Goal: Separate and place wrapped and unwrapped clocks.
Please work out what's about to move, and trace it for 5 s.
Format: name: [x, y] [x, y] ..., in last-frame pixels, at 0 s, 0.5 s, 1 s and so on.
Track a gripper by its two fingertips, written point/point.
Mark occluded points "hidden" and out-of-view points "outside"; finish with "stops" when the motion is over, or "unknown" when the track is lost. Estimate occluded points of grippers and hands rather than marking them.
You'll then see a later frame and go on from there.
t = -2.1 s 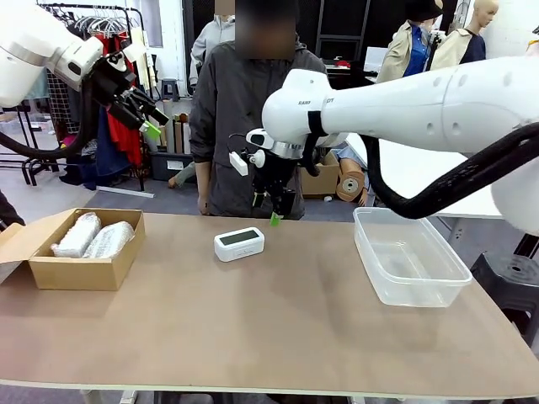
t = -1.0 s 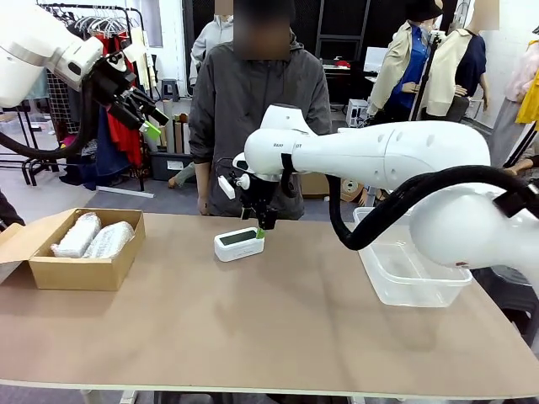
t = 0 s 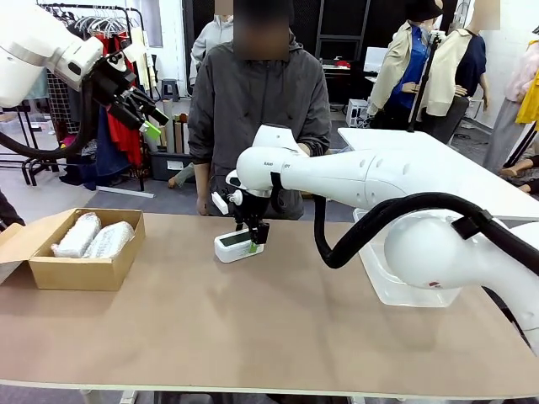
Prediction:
white digital clock: [239, 246] [240, 248] [237, 242] [235, 198] [236, 158] [255, 122] [259, 114] stops
robot's right gripper: [240, 234]/[252, 251] [239, 240]/[253, 256] [237, 237]/[249, 250] [226, 193]/[233, 207] [241, 154]/[240, 168] [260, 121]/[258, 136] [265, 111]/[262, 126] stops

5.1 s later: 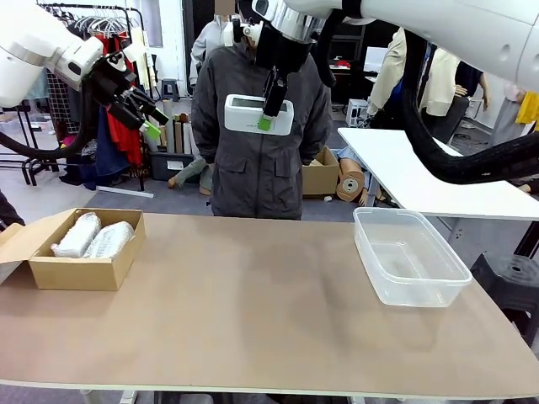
white digital clock: [259, 114] [282, 103] [340, 119] [382, 158] [416, 162] [412, 162] [411, 162] [417, 171] [425, 183] [429, 199] [430, 213]
robot's right gripper: [264, 112]/[262, 128] [292, 100]/[283, 114] [349, 119]/[335, 129] [396, 163]/[376, 167] [427, 164]/[404, 167] [422, 164]/[399, 167] [422, 164]/[399, 167] [423, 170]/[400, 173] [437, 181]/[413, 183] [441, 201]/[417, 201] [443, 215]/[418, 216]

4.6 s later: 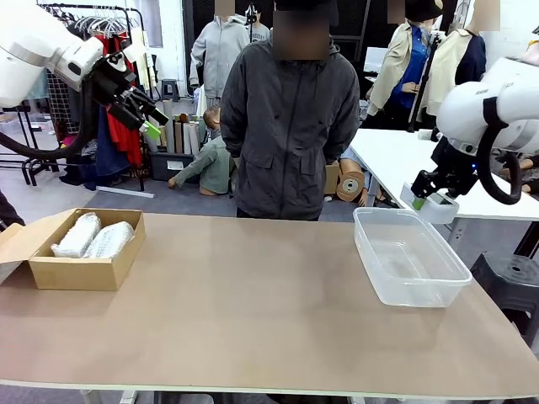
white digital clock: [430, 203] [430, 215] [420, 222] [415, 223] [412, 230] [410, 239] [408, 247] [404, 256] stops
robot's right gripper: [441, 204]/[417, 205] [443, 218]/[419, 219] [432, 224]/[407, 226] [428, 223]/[402, 223] [427, 226]/[402, 226] [424, 236]/[399, 235] [419, 250]/[394, 249] [416, 260]/[391, 259] [416, 261]/[391, 260] [419, 264]/[390, 263] [421, 261]/[390, 259]

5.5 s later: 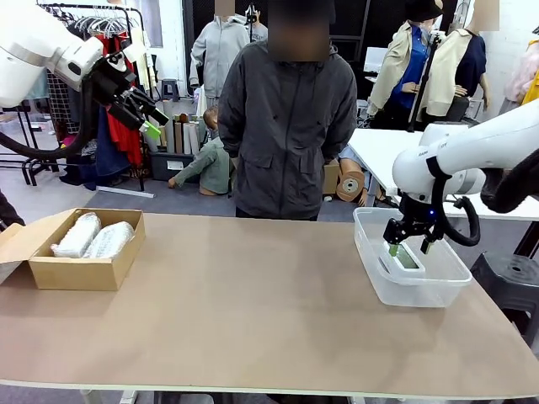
robot's right gripper: [423, 251]/[394, 253] [426, 241]/[407, 251] [422, 237]/[416, 249] [423, 241]/[418, 253] [379, 237]/[389, 250] [363, 208]/[384, 221] [365, 173]/[379, 189] [367, 163]/[378, 179] stops

